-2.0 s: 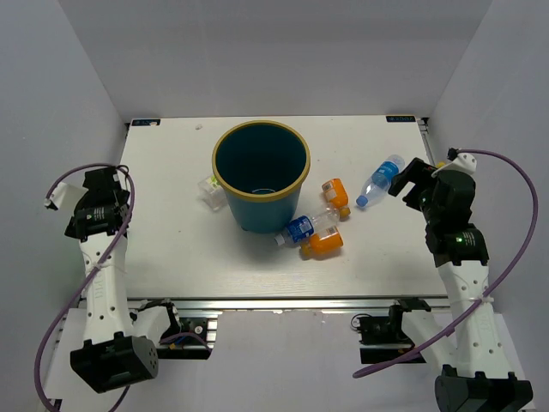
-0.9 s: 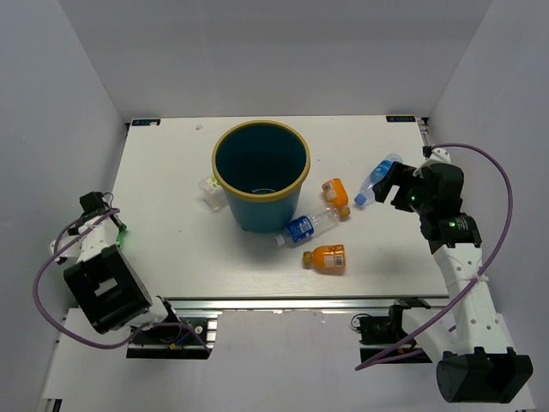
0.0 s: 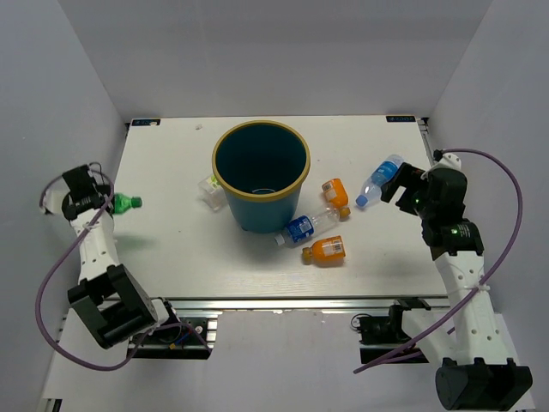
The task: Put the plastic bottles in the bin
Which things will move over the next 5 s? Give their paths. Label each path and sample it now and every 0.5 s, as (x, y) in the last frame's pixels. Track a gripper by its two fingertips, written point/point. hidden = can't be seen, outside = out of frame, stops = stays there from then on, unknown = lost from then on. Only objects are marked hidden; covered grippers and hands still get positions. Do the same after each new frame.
green plastic bottle: (114, 204) (196, 150) hidden hidden hidden hidden hidden hidden (271, 192) hidden hidden
orange juice bottle: (325, 250) (324, 246) (323, 245) (324, 250) (326, 250) (338, 237) (318, 153) (262, 178) (255, 190) stops
robot's left gripper: (108, 213)/(109, 193) (189, 121)/(203, 108) (230, 119)/(258, 110) (188, 138)/(218, 125) (142, 184)/(170, 164) (148, 183)/(176, 165) (136, 196)/(161, 175) (136, 207)/(159, 185) (133, 205)/(156, 183) (133, 207)/(156, 185) (133, 212)/(157, 190)
robot's right gripper: (383, 186)/(410, 195) (360, 196)/(382, 201) (343, 225)/(363, 232) (320, 247)/(340, 256) (315, 241)/(335, 255) (324, 232)/(339, 245) (313, 152)/(334, 151) (256, 157)/(280, 147) (337, 133)/(363, 135) (327, 175)/(350, 174) (321, 194)/(336, 193)

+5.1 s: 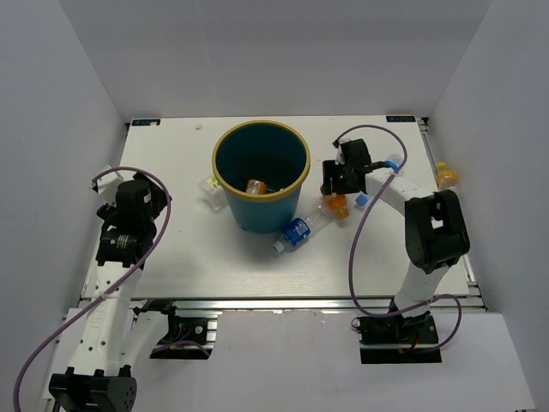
orange juice bottle: (335, 198) (318, 154) (271, 149) (253, 189) stops
clear bottle with dark blue label and white cap: (304, 227) (304, 227) (304, 227) (304, 227) (304, 227) (308, 223) (327, 206) (319, 118) (284, 111) (265, 171) (266, 173)
robot's left gripper: (133, 213)/(156, 191) (136, 211)/(160, 190) (140, 210)/(164, 191) (141, 211)/(165, 192) stops
robot's right gripper: (323, 191)/(340, 190) (330, 130)/(349, 126) (248, 149)/(266, 123) (324, 145)/(355, 138) (335, 211)/(359, 221) (306, 210)/(328, 221) (317, 205)/(330, 211) (363, 65)/(385, 54) (239, 127)/(259, 104) (334, 68)/(368, 69) (389, 161)/(415, 173)

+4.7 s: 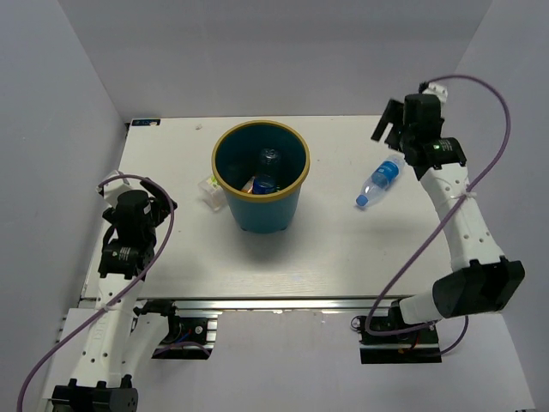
clear bottle with light blue label and blue cap: (381, 180) (381, 180) (388, 183) (355, 110) (257, 152) (250, 170) (247, 185) stops
robot's left gripper: (140, 214)/(165, 195) (141, 215)/(166, 196) (139, 219)/(164, 200) (125, 208)/(152, 187) (128, 210)/(155, 189) (129, 210)/(155, 190) (132, 210)/(159, 191) (137, 214)/(163, 194) (141, 213)/(166, 194) (134, 207)/(159, 187) (127, 204)/(152, 182)
robot's right gripper: (380, 131)/(409, 142) (379, 170)/(403, 181) (375, 190)/(389, 197) (347, 126)/(362, 124) (258, 144)/(276, 124) (297, 123)/(323, 110) (415, 149)/(446, 145) (436, 177)/(463, 172) (439, 186)/(464, 179) (443, 186)/(463, 181) (442, 186)/(460, 183)

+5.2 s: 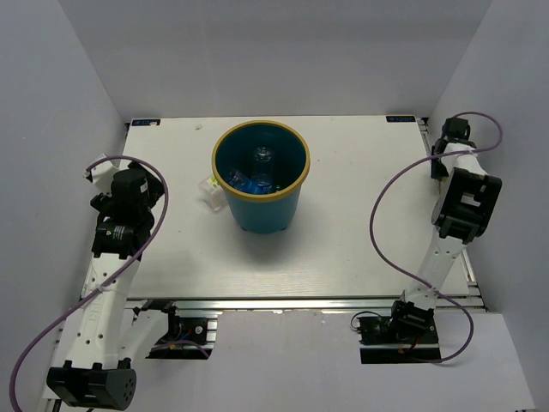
clear bottle with dark blue label and white cap: (262, 172) (262, 172) (257, 175) (259, 175) (262, 172) (268, 173) (279, 175) (280, 175) (280, 175) (280, 175) hidden
clear bottle with light blue label and blue cap: (247, 185) (246, 186) (237, 188) (235, 188) (238, 187) (242, 187) (250, 188) stops
clear bottle with orange label and yellow cap: (448, 179) (414, 111) (277, 148) (249, 175) (262, 187) (267, 189) (276, 192) stops
clear square bottle with apple label: (220, 188) (219, 188) (217, 187) (216, 186) (216, 185) (219, 185) (224, 185) (212, 184) (227, 140) (250, 97) (272, 166)
teal bin with yellow rim: (261, 175) (260, 175) (251, 179) (249, 179) (253, 179) (257, 180) (268, 182) stops
robot's left gripper: (126, 204)/(151, 181) (138, 205)/(162, 184) (155, 208)/(178, 189) (161, 201)/(184, 183) (188, 153)/(213, 150) (217, 162)/(238, 165) (227, 166)/(248, 170) (204, 164)/(226, 164) (147, 108)/(173, 96) (234, 93)/(257, 93) (240, 118)/(263, 120)
robot's right gripper: (443, 178)/(461, 178) (396, 115)/(416, 113) (258, 162)/(269, 149) (251, 168)/(270, 150) (281, 169)/(304, 152) (305, 181)/(330, 166) (309, 184)/(335, 170) (313, 184)/(339, 171) (343, 176)/(375, 175) (357, 184)/(389, 187) (359, 187)/(391, 190)

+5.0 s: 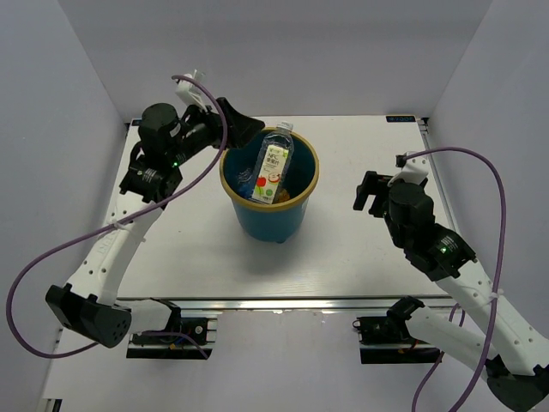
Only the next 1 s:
robot's left gripper: (241, 121)/(263, 123) (162, 108)/(188, 93) (131, 203)/(149, 179)
robot's right gripper: (359, 187)/(391, 190) (383, 186)/(413, 196) (384, 192)/(413, 202)

